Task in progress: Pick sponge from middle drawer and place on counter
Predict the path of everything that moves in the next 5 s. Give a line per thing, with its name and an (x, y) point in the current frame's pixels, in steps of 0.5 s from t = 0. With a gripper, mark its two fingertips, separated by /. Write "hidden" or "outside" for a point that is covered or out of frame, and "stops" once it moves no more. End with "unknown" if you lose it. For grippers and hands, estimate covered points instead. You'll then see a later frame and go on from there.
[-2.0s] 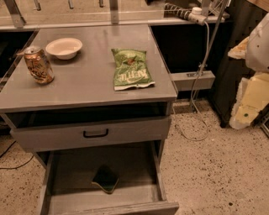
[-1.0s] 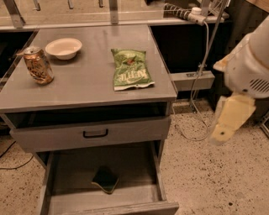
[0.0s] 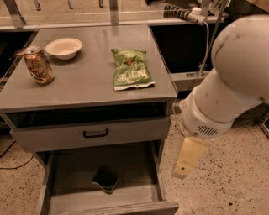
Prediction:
robot gripper with yellow fingers: (179, 176)/(181, 105) (165, 181)/(169, 115) (152, 187)/(158, 125) (139, 193)/(147, 136) (128, 200)/(138, 148) (127, 202)/(136, 151) (125, 207)/(132, 160) (119, 208)/(128, 161) (117, 205)/(126, 161) (114, 203)/(124, 160) (111, 202)/(122, 161)

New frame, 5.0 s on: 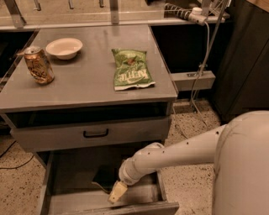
robot gripper with yellow fingers: (111, 202)/(122, 161) (109, 203)/(120, 162) (104, 202)/(115, 163) (101, 201)/(112, 164) (101, 198)/(111, 165) (101, 195)/(110, 168) (102, 192)/(109, 170) (103, 187)/(108, 176) stops

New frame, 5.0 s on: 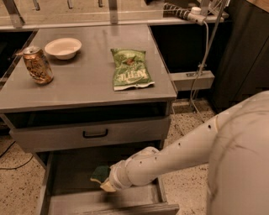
green and yellow sponge: (104, 178) (102, 177) (98, 170) (92, 159) (85, 144) (85, 139) (88, 123) (88, 109) (90, 97) (92, 86) (92, 76)
robot gripper with yellow fingers: (103, 187)/(107, 176) (100, 188)/(105, 175) (96, 182)/(101, 168) (89, 171)/(95, 157) (83, 157)/(89, 143) (83, 152)/(89, 138) (85, 136)/(91, 121) (86, 122)/(92, 108) (88, 109)/(93, 95) (90, 97)/(95, 83) (89, 86)/(94, 72)

